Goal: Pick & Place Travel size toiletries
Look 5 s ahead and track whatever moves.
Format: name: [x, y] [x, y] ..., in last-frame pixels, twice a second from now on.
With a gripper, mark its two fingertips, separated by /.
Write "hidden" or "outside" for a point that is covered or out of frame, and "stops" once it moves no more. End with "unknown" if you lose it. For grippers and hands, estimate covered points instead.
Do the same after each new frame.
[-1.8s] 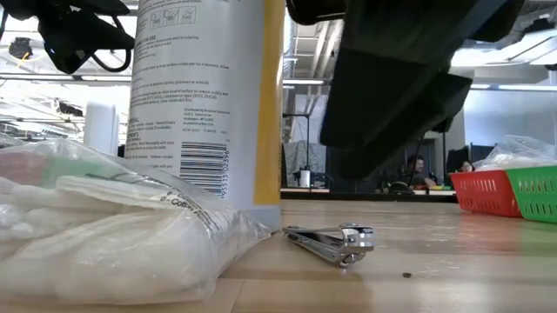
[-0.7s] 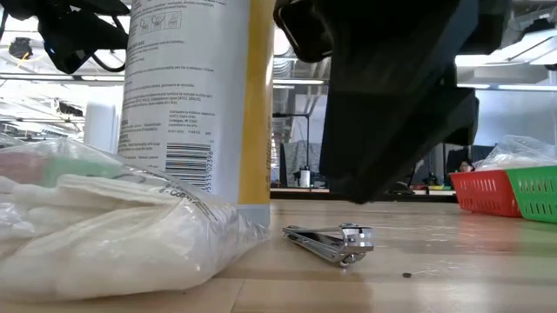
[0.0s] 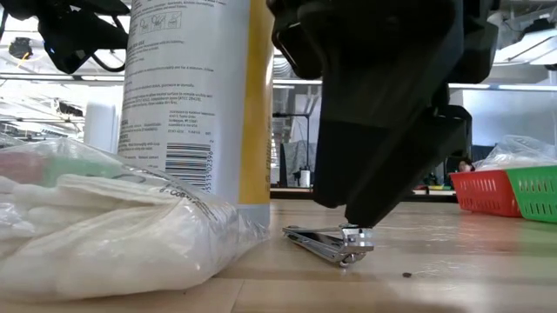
silver nail clipper: [332, 243] [332, 243] [339, 242] [370, 212] [394, 189] hidden hidden hidden hidden hidden hidden
robot's left gripper: [142, 44]/[135, 17] [142, 44]/[135, 17] [141, 44]/[133, 16] [140, 44]/[133, 16] [140, 44]/[132, 16] [140, 44]/[132, 16] [142, 42]/[134, 15] [149, 39]/[143, 14] [157, 35]/[154, 14] [161, 33]/[162, 15] [179, 43]/[185, 30]
robot's right gripper: [328, 207]/[354, 225] [310, 239]/[355, 256] [370, 310]/[386, 307] [415, 253]/[419, 250] [413, 178]/[416, 176] [399, 59]/[402, 61] [389, 27]/[392, 29] [365, 0]/[368, 3] outside outside/[275, 1] outside

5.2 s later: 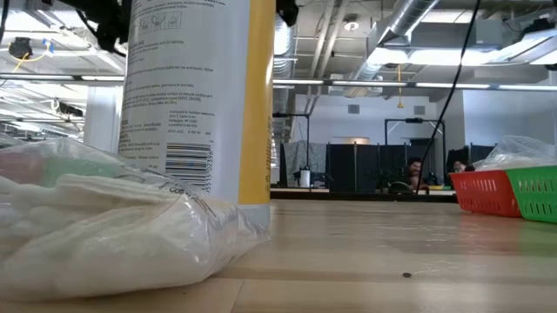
robot's left gripper: [187, 38]/[193, 26] [205, 26]/[209, 12] outside outside outside outside [180, 22]/[179, 18] [131, 85]/[131, 82] [92, 130]/[93, 128] [69, 152]/[71, 151] [68, 155]/[70, 154]
robot's right gripper: [246, 2]/[246, 6] [237, 1]/[236, 6] outside/[233, 0] outside outside outside/[233, 1] [250, 7]/[247, 21] [249, 26]/[246, 40] [244, 28]/[241, 41] stops

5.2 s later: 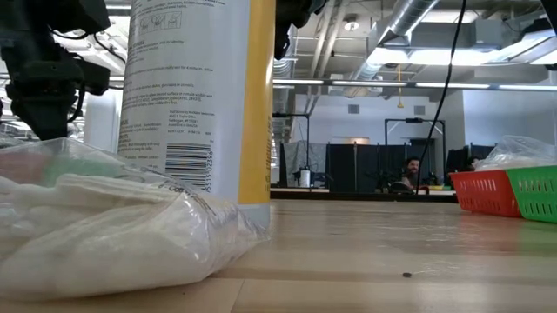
robot's left gripper: [69, 155]/[71, 154] [72, 154]/[75, 152] [106, 143]/[109, 138] [143, 114]/[142, 106] [158, 90]/[156, 78] [165, 89]/[166, 80] [169, 86]/[169, 76] [169, 85]/[170, 75] [174, 116]/[177, 112] [202, 155]/[206, 153] [221, 164]/[227, 163]
robot's right gripper: [244, 28]/[242, 41] [244, 29]/[242, 43] [244, 29]/[242, 42] [255, 36]/[253, 49] [273, 60]/[272, 72] [271, 75]/[272, 84] [258, 96]/[260, 103] [234, 131]/[237, 136] [220, 109]/[222, 116] [234, 64]/[234, 75] [235, 57]/[234, 67]

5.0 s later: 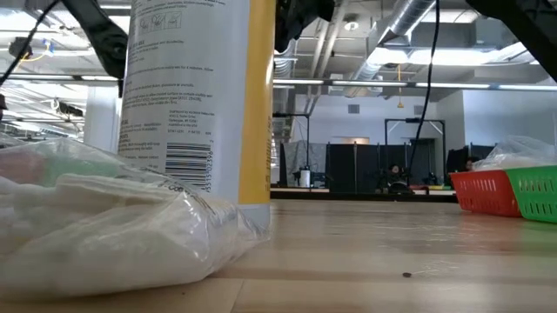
small dark grey bottle: hidden hidden hidden [247, 192] [253, 192] [258, 192] [262, 192] stops
robot's left gripper: [221, 164]/[227, 163] [221, 175]/[229, 175] [221, 183]/[227, 182] [219, 188]/[226, 185] [226, 181]/[233, 180] [234, 196]/[243, 195] [243, 189]/[249, 188] [237, 195]/[237, 195] [238, 141]/[240, 140] [247, 155]/[254, 151] [262, 163]/[269, 160]
robot's right gripper: [235, 57]/[234, 67] [237, 56]/[236, 67] [237, 56]/[236, 67] [237, 55]/[235, 66] [236, 55]/[235, 66] [236, 53]/[235, 65] [237, 54]/[236, 66] [277, 49]/[276, 59] outside/[338, 0] outside outside

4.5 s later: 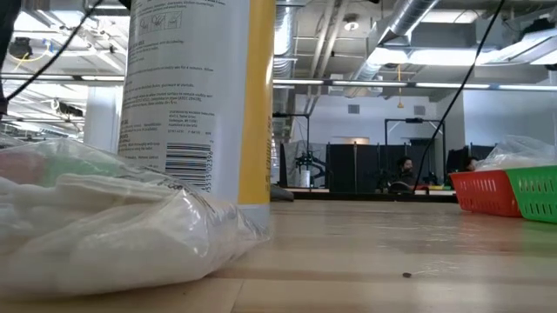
small dark grey bottle: [264, 192] [264, 192] [264, 192] [266, 191] [269, 190] [273, 189] [278, 189] [283, 192] stops
robot's left gripper: [247, 155]/[254, 151] [262, 163]/[269, 160] [258, 181]/[263, 181] [262, 170]/[266, 172] [258, 186]/[261, 187] [262, 184]/[265, 184] [262, 188]/[264, 189] [259, 192]/[259, 192] [248, 203]/[246, 203] [261, 196]/[260, 197] [279, 192]/[280, 194]

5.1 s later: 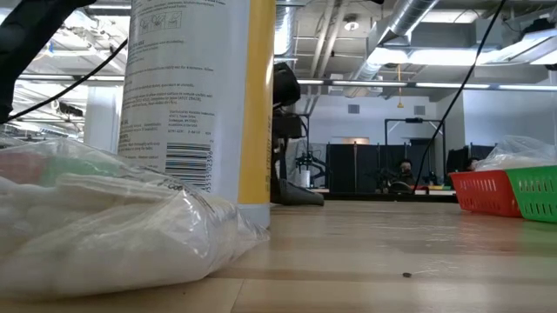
small dark grey bottle: [287, 193] [290, 192] [298, 154] [301, 87] [305, 32] [311, 23] [316, 24] [339, 75] [423, 194] [460, 197] [460, 197]
robot's left gripper: [280, 195]/[280, 197] [279, 201]/[280, 203] [285, 167]/[288, 167] [291, 71]/[293, 64] [293, 55]/[295, 46] [297, 44]/[297, 33] [297, 42]/[297, 31] [299, 37]/[300, 29] [297, 37]/[297, 36] [268, 59]/[268, 58] [252, 67]/[252, 65]
robot's right gripper: outside outside outside outside outside outside/[330, 23] [342, 3]/[331, 31] [337, 13]/[329, 39] [355, 11]/[349, 38] [364, 64]/[369, 76] [398, 133]/[405, 136]

